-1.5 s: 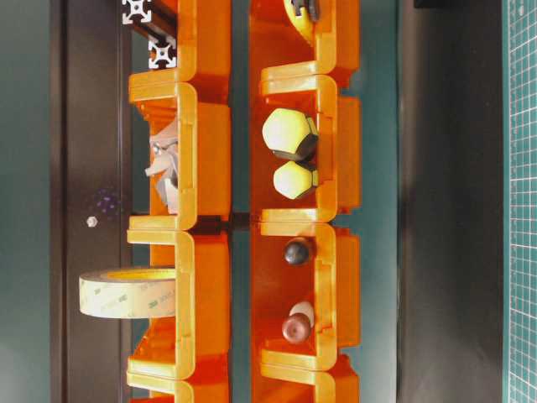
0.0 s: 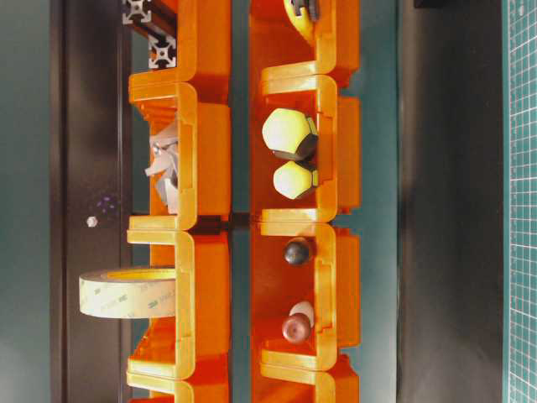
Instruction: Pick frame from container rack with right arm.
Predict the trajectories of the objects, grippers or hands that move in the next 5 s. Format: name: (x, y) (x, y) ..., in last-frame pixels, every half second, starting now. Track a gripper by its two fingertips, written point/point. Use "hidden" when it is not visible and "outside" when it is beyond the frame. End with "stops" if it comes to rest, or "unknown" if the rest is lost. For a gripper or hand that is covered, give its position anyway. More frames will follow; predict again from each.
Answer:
black aluminum extrusion frame: (158, 29) (158, 29) (158, 29) (158, 29) (158, 29) (158, 29) (94, 14) (29, 14) (176, 61) (431, 146) hidden
black robot gripper: outside outside outside (97, 13)/(182, 6) (108, 24)/(191, 16) (128, 27)/(176, 18) outside outside outside (382, 113)/(446, 82) outside

